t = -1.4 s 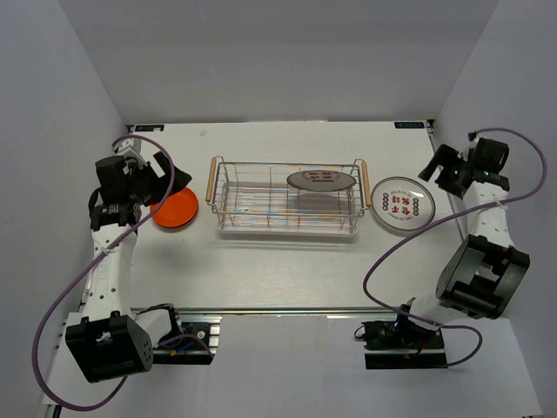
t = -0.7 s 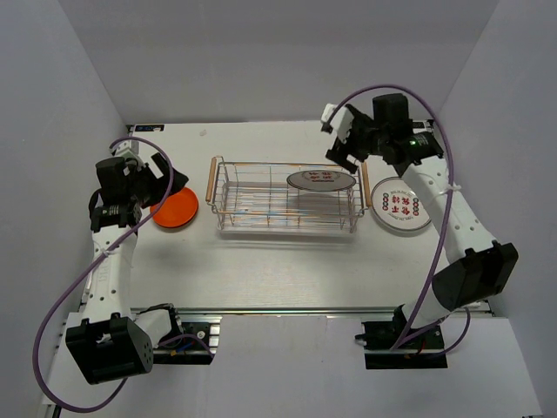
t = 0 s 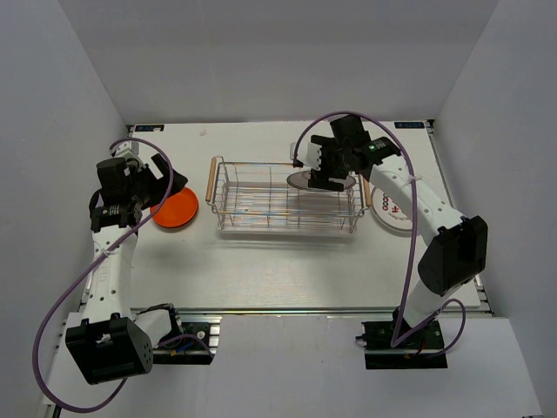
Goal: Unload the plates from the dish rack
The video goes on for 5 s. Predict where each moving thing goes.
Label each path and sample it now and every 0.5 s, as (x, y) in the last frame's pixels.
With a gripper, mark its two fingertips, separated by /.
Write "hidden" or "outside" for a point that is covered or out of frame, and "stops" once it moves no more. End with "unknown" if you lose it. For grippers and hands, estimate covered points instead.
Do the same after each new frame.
white plate with red characters: (321, 180) (320, 180) (321, 178) (319, 158) (341, 155) (382, 170) (418, 185) (418, 197) (413, 205) stops
robot's right gripper: (324, 183)/(326, 155) (324, 171)/(324, 163) (324, 164)/(324, 162) (330, 150)/(330, 149) (354, 103)/(356, 102) (443, 152)/(445, 153) (436, 195)/(437, 196) (435, 206)/(436, 208) (425, 206)/(436, 220) (424, 208)/(440, 229) (427, 204)/(445, 224)

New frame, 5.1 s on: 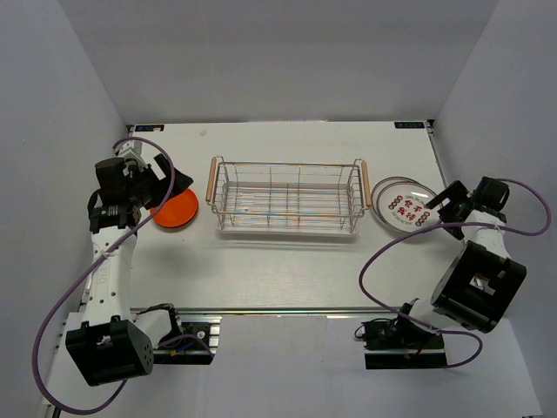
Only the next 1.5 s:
robot's left gripper: (169, 191)/(190, 179) (168, 191)/(190, 179) (166, 191)/(189, 180) (144, 189)/(171, 177)
robot's right gripper: (428, 206)/(445, 226) (413, 208)/(431, 225) (430, 188)/(451, 206) (417, 176)/(444, 187)

